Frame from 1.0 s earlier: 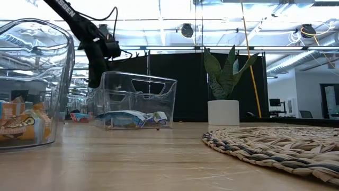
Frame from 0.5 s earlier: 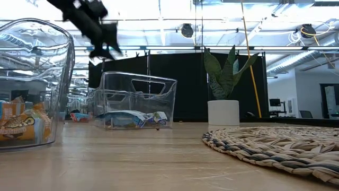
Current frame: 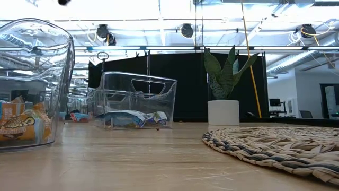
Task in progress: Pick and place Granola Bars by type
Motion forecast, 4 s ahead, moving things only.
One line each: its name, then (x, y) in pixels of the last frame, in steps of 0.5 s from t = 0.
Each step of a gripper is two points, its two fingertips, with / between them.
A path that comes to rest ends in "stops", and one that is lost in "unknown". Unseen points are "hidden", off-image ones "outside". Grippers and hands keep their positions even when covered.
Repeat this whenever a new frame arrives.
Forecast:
robot's right gripper: outside outside outside outside outside (278, 2)/(265, 16) outside/(269, 14) outside/(276, 10) (288, 4)/(276, 17)

